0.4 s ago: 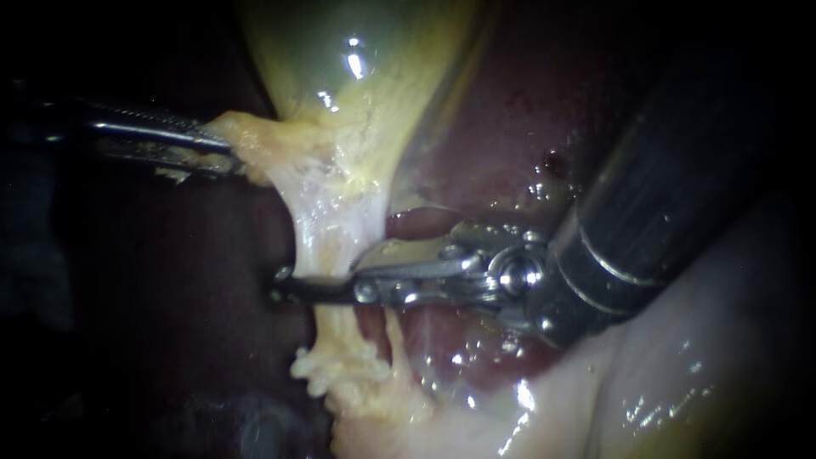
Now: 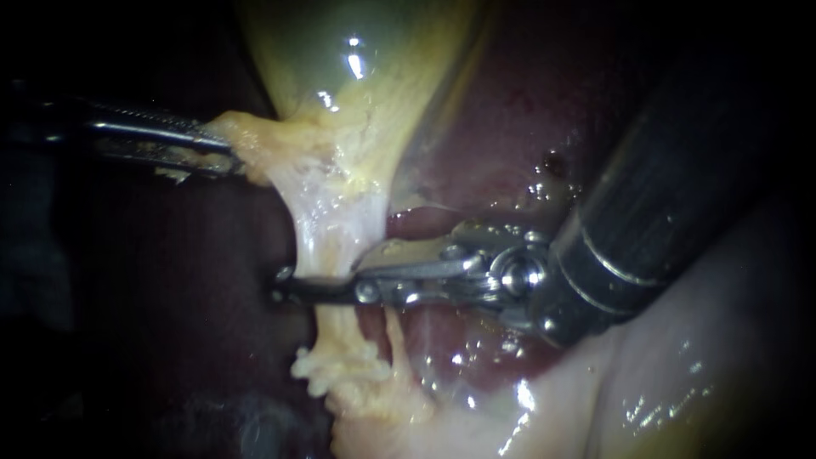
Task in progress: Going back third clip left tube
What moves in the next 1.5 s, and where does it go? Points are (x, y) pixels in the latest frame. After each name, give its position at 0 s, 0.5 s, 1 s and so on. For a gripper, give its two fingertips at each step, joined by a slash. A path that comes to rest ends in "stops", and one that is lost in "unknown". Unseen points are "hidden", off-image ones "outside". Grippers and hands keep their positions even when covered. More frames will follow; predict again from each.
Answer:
white surgical clip: (319, 283) (328, 252) (326, 248) (325, 244)
pale tissue tube: (333, 296) (343, 280) (340, 278) (338, 275)
right gripper: (281, 274)/(277, 295) (301, 238)/(269, 296) (335, 234)/(318, 298) (369, 229)/(367, 300)

